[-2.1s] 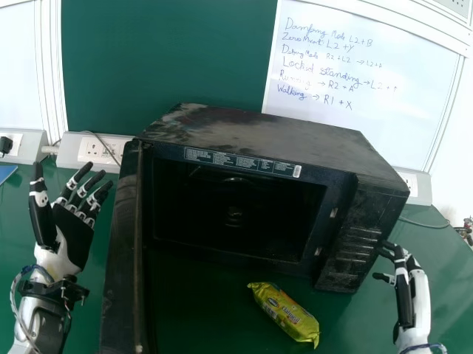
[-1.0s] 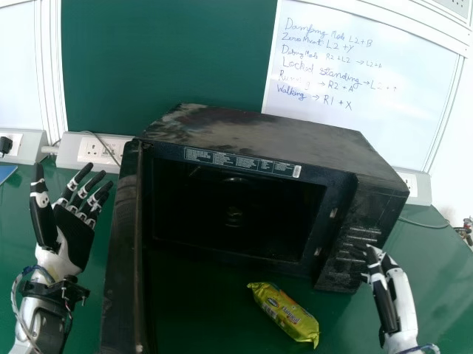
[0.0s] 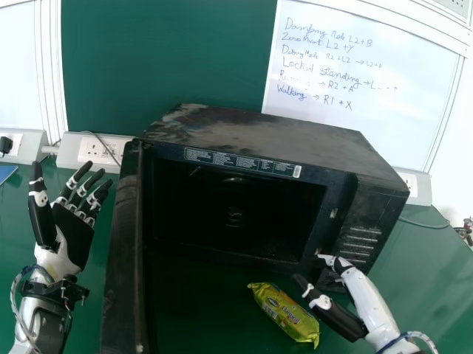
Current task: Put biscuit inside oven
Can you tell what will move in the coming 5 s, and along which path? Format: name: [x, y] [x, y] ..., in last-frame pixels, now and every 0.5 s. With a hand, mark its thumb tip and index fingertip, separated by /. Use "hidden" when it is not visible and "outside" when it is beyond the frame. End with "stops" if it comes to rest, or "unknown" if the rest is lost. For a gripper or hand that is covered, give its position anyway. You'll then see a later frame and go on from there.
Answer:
left robot hand: [37, 162]/[91, 163] [38, 162]/[91, 163] [38, 162]/[91, 163] [38, 161]/[91, 162] [37, 160]/[91, 161] [36, 158]/[91, 160] [35, 156]/[92, 159] [35, 155]/[92, 158] [35, 154]/[92, 157] [37, 153]/[93, 156] [37, 150]/[93, 154]
right robot hand: [295, 276]/[316, 256] [271, 296]/[303, 268] [262, 302]/[295, 272] [259, 316]/[294, 281] [259, 322]/[293, 286] [259, 327]/[292, 290] [259, 331]/[291, 291] [258, 337]/[290, 297] [257, 333]/[289, 296] [264, 328]/[294, 295] [270, 332]/[298, 296]

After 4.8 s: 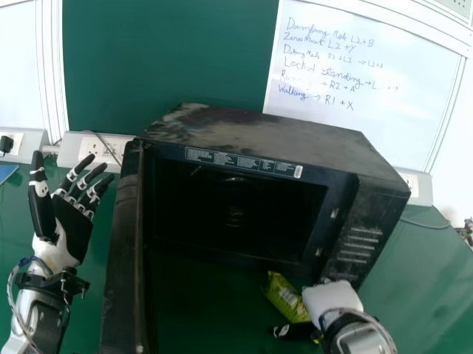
yellow-green biscuit packet: [292, 307] [290, 306] [284, 306] [280, 307] [280, 306] [279, 305] [275, 304] [271, 302] [272, 300] stops
left robot hand: [38, 151]/[93, 156] [37, 148]/[94, 152] [36, 146]/[94, 151] [35, 145]/[94, 150] [33, 145]/[93, 150] [33, 145]/[93, 151] [32, 142]/[92, 149] stops
right robot hand: [269, 330]/[299, 294] [272, 336]/[296, 298] [267, 329]/[290, 296] [262, 323]/[285, 294] [261, 322]/[285, 293] [261, 320]/[285, 293] [257, 319]/[281, 291] [256, 315]/[277, 289] [257, 312]/[277, 287] stops

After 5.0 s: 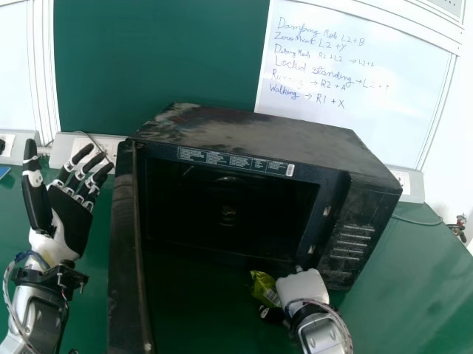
yellow-green biscuit packet: [273, 298] [268, 298] [264, 295] [263, 288] [258, 271] [245, 253] [233, 238] [226, 228] [221, 221] [216, 209] [215, 202]
right robot hand: [259, 310]/[279, 285] [252, 310]/[273, 283] [248, 307]/[270, 280] [247, 299]/[268, 273] [241, 280]/[262, 257] [229, 261]/[250, 238] [217, 247]/[237, 221] [210, 236]/[230, 212] [205, 229]/[225, 205] [200, 217]/[220, 192] [200, 210]/[218, 186]

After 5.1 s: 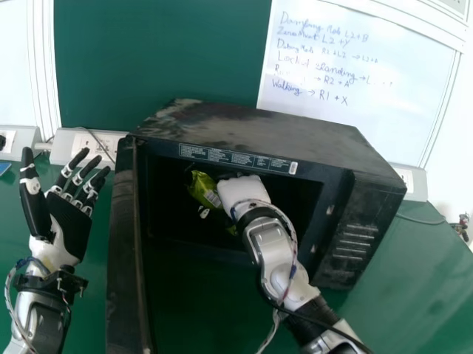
yellow-green biscuit packet: [214, 201] [216, 195] [219, 192] [216, 198] [214, 204] [211, 209] stops
right robot hand: [200, 209]/[218, 185] [201, 202]/[220, 180] [205, 198]/[223, 178] [204, 199]/[224, 178] [203, 201]/[224, 179] [202, 202]/[225, 179] [201, 201]/[223, 177] [199, 197]/[221, 176] [198, 203]/[221, 184] [198, 210]/[222, 193] [202, 217]/[226, 196]

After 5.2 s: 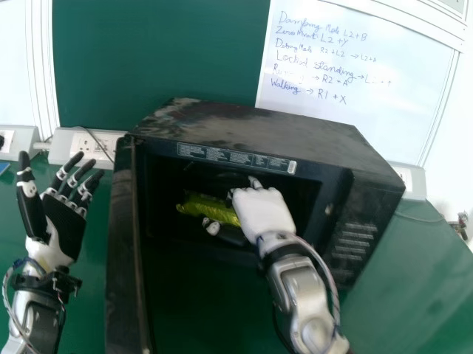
black microwave oven door: [127, 262] [127, 262] [127, 262] [127, 262] [127, 262] [129, 262] [157, 263] [207, 257] [227, 238] [232, 229] [234, 225]
left robot hand: [23, 152]/[82, 153] [25, 154]/[84, 156] [23, 155]/[82, 154] [22, 154]/[81, 154] [25, 163]/[81, 163] [33, 174]/[88, 175] [51, 177]/[108, 182] [67, 177]/[124, 185] [72, 176]/[128, 183] [79, 169]/[137, 178] [117, 173]/[170, 186]
right robot hand: [204, 220]/[228, 196] [217, 234]/[240, 213] [244, 236]/[269, 216] [286, 227]/[294, 219] [336, 224]/[324, 221] [376, 225]/[356, 221] [393, 224]/[373, 220] [395, 226]/[375, 221] [396, 227]/[378, 223] stops

